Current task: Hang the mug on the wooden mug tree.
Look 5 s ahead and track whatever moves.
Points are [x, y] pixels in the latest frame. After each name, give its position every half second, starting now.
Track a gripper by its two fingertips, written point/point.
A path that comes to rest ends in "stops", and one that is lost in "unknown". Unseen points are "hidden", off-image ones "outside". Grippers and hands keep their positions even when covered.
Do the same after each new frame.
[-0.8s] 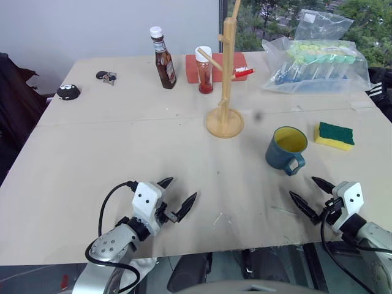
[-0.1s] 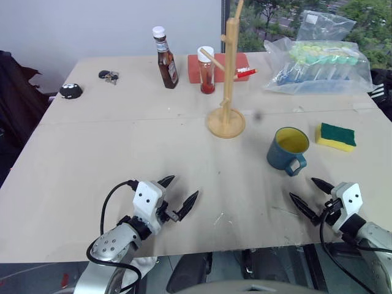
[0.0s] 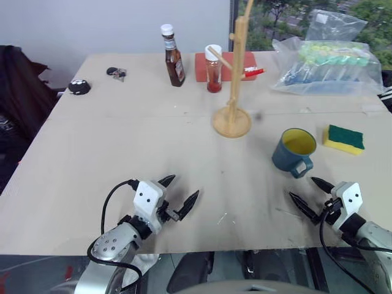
blue mug with yellow interior: [294, 152] [299, 153] [299, 153] [295, 152] [295, 151] [289, 152] [280, 133] [267, 96] [259, 92] [250, 89] [246, 86]
left gripper: [176, 175]/[199, 190] [186, 168]/[207, 188] [199, 163]/[214, 192] [207, 161]/[219, 196] [208, 162]/[221, 196] [208, 160]/[221, 192] [198, 143]/[218, 170] [181, 110]/[214, 131] [174, 104]/[209, 124] [167, 99]/[205, 117] [162, 97]/[202, 113]
right gripper: [288, 192]/[311, 177] [288, 184]/[314, 175] [291, 176]/[321, 172] [292, 173]/[325, 171] [297, 171]/[319, 170] [300, 162]/[309, 160] [295, 127]/[299, 123] [281, 78]/[283, 72] [270, 74]/[271, 68] [259, 70]/[260, 65] [254, 67]/[255, 62]

